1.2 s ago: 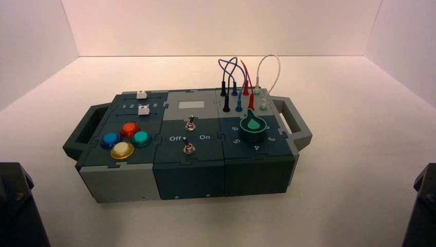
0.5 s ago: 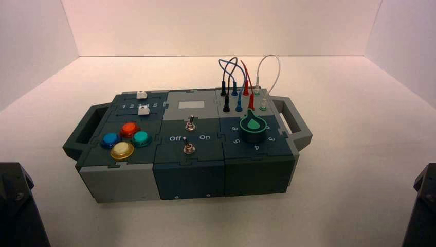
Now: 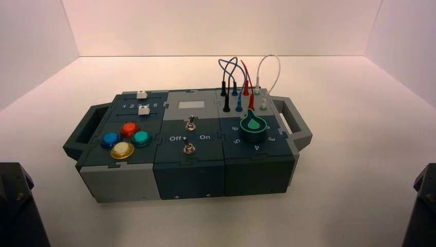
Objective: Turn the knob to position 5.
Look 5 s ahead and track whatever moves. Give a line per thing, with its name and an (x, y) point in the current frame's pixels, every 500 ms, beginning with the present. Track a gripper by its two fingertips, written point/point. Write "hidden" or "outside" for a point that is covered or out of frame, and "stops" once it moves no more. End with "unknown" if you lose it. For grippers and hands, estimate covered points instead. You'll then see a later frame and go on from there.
left gripper: outside (138, 1)/(141, 1) (157, 36)/(162, 33) (137, 51)/(142, 48) (128, 53)/(133, 51) (126, 51)/(132, 49) (123, 53)/(129, 50) (121, 54)/(126, 51) (118, 55)/(123, 53) (115, 57)/(121, 54) (114, 57)/(120, 54)
right gripper: outside (369, 13)/(366, 10) (325, 62)/(321, 59) (306, 90)/(301, 86) (289, 104)/(285, 101) (280, 114)/(276, 111) (271, 115)/(267, 112) (262, 116)/(259, 113) (254, 116)/(251, 113) (249, 117)/(246, 114) (245, 120)/(243, 117)

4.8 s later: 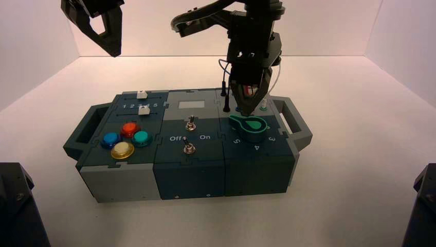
right gripper: (247, 117)/(244, 115) (243, 118)/(240, 116) (240, 111)/(237, 109) (239, 109)/(236, 108) (240, 113)/(237, 112) (239, 116)/(237, 114) (240, 118)/(237, 116) (239, 118)/(237, 116) (239, 119)/(236, 117) (237, 120)/(234, 118) (235, 124)/(232, 122)

